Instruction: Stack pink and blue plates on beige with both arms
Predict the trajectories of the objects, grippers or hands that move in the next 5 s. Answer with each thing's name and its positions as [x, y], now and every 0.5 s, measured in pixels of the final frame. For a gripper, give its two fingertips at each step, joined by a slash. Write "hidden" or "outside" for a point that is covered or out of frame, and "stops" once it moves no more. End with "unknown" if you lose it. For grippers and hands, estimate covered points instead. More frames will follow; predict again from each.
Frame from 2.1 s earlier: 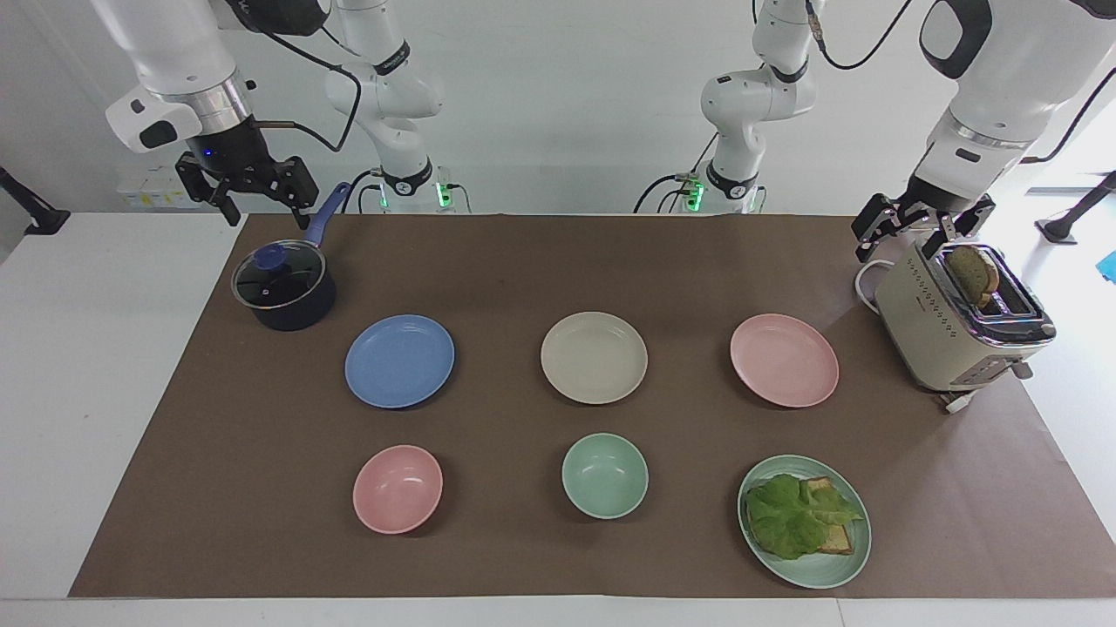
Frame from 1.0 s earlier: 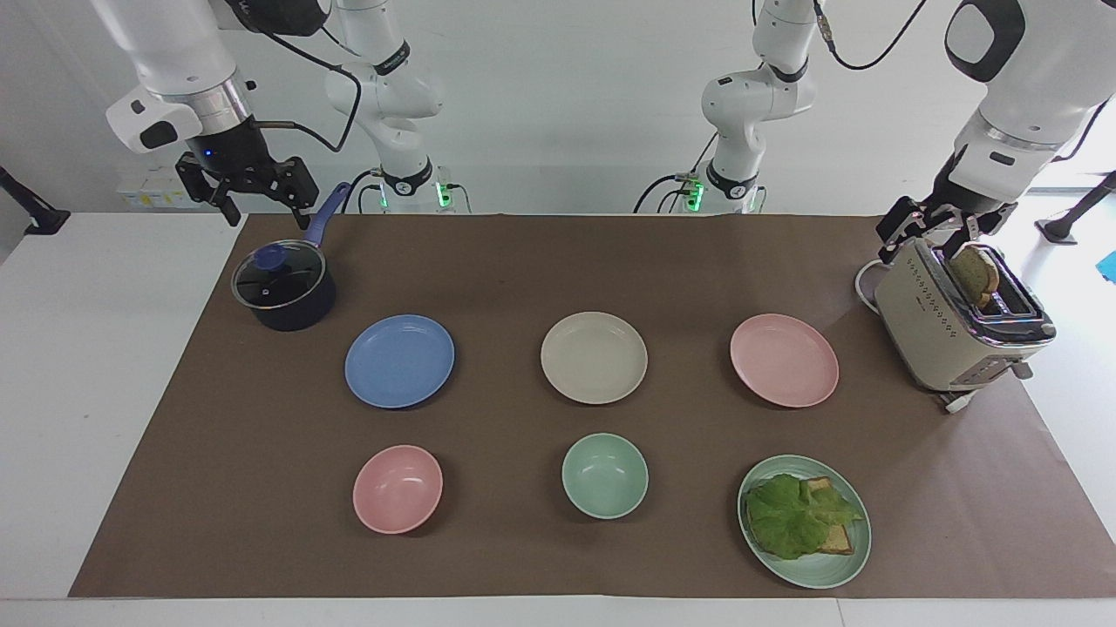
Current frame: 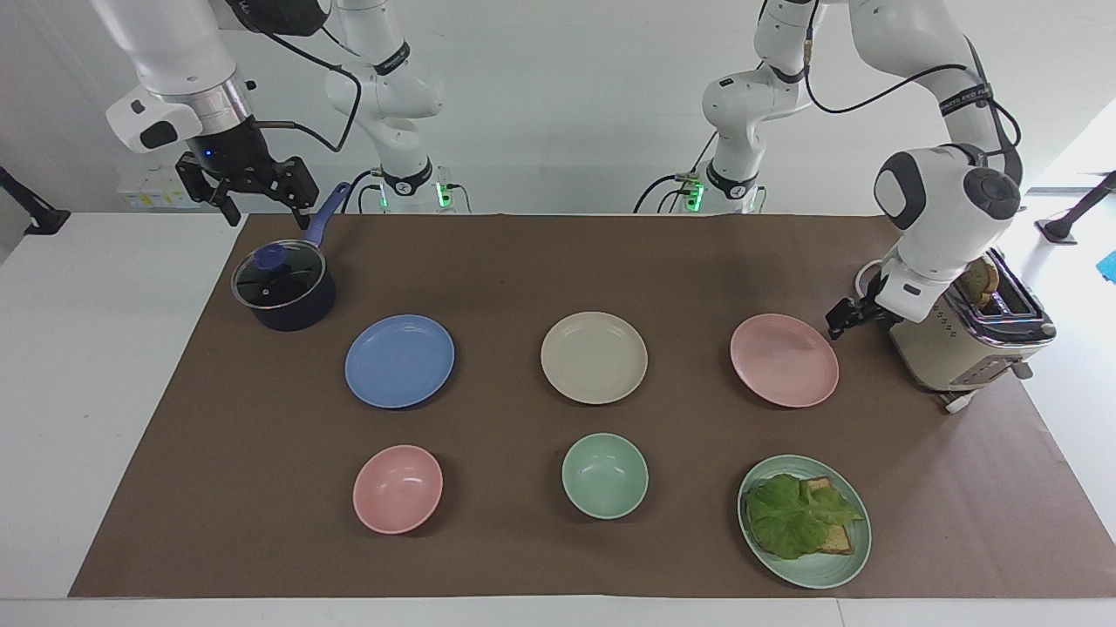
pink plate: [785, 361] [785, 361] [785, 361] [783, 352] [753, 335] [655, 330] [606, 338] [596, 354] stops
robot's left gripper: [836, 334]/[882, 327] [809, 342]/[850, 334] [819, 340]/[830, 336] [820, 333]/[821, 333] [809, 310]/[810, 309] [697, 307]/[698, 307] [650, 326]/[652, 325] [640, 334]/[653, 329] [682, 327]/[723, 316] [822, 304]/[873, 301] [855, 261]/[914, 260]
robot's right gripper: [238, 222]/[303, 225] [238, 222]/[303, 225] [238, 222]/[303, 225] [236, 222]/[301, 225] [236, 222]/[301, 225] [236, 222]/[301, 225] [232, 221]/[297, 225] [233, 221]/[297, 225] [233, 222]/[298, 226] [240, 238]/[304, 242] [283, 312]/[338, 314]

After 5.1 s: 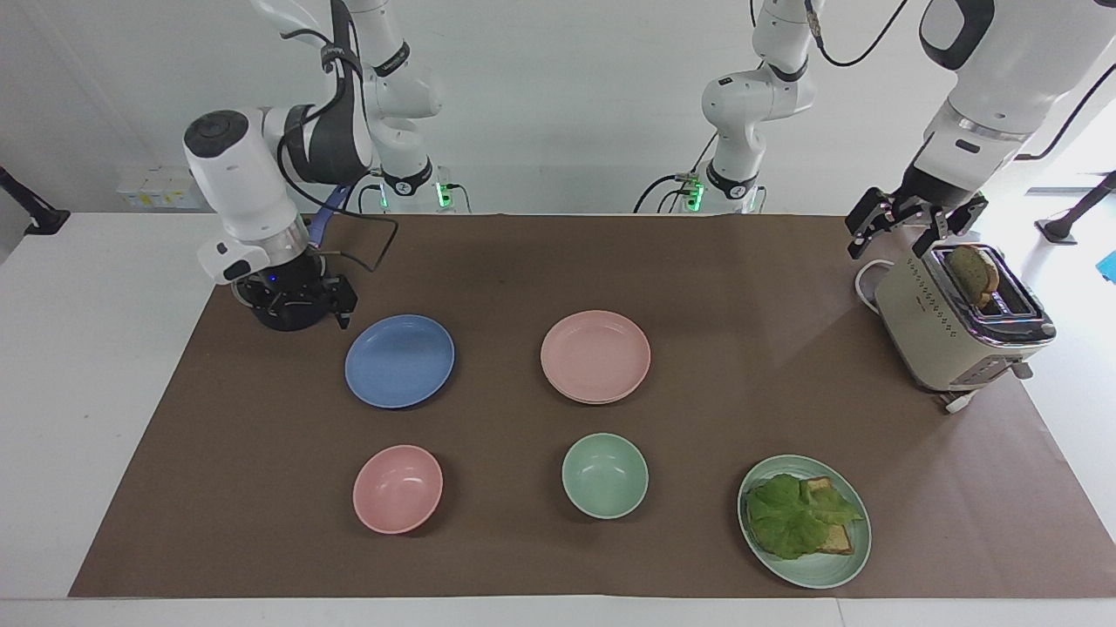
blue plate: [399, 361] [399, 361] [399, 361] [401, 365] [404, 368] [417, 359] [454, 337] [541, 328] [604, 328] [605, 332] [600, 337]
robot's left gripper: [857, 252]/[917, 251] [857, 239]/[918, 237] [857, 239]/[918, 237] [857, 239]/[918, 237] [855, 237]/[916, 235] [876, 238]/[935, 234] stops
robot's right gripper: [290, 323]/[343, 325] [314, 364]/[363, 366] [318, 369]/[365, 368] [338, 370]/[362, 370] [353, 366]/[355, 366] [391, 338]/[393, 338] [469, 333]/[471, 333] [534, 323]/[537, 323] [550, 333]/[552, 332] [550, 339]/[552, 338] [543, 343]/[546, 343]

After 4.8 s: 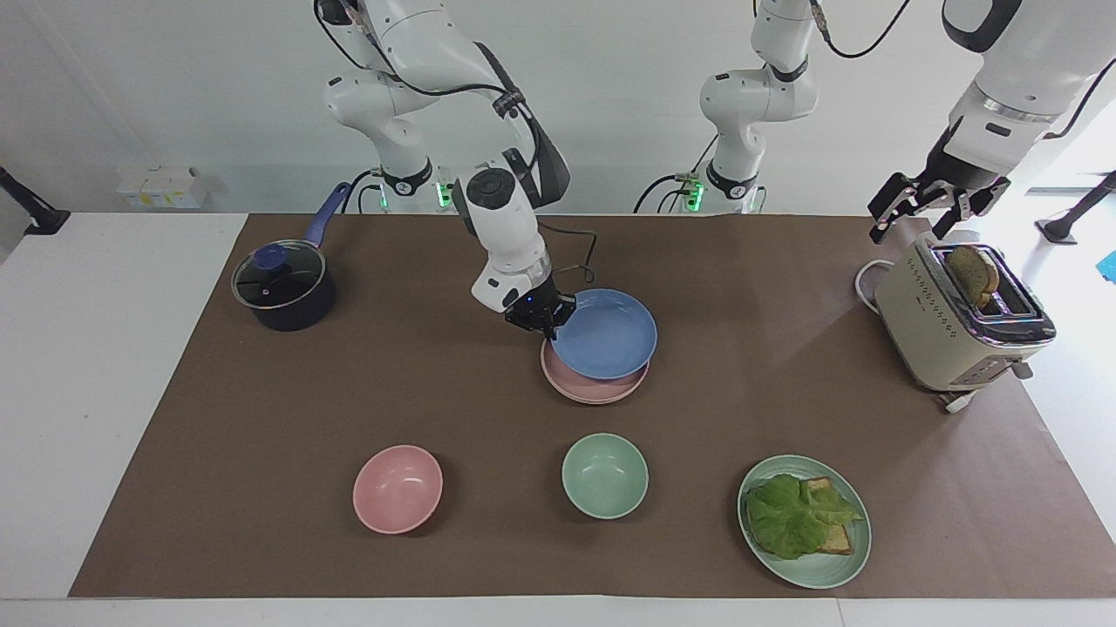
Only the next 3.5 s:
robot's right gripper: [545, 343]/[547, 342] [544, 344]/[546, 344] [539, 352]/[541, 352] [534, 354]/[542, 353] [486, 349]/[533, 345] [351, 301]/[400, 309] [264, 233]/[323, 243] [263, 222]/[324, 231]

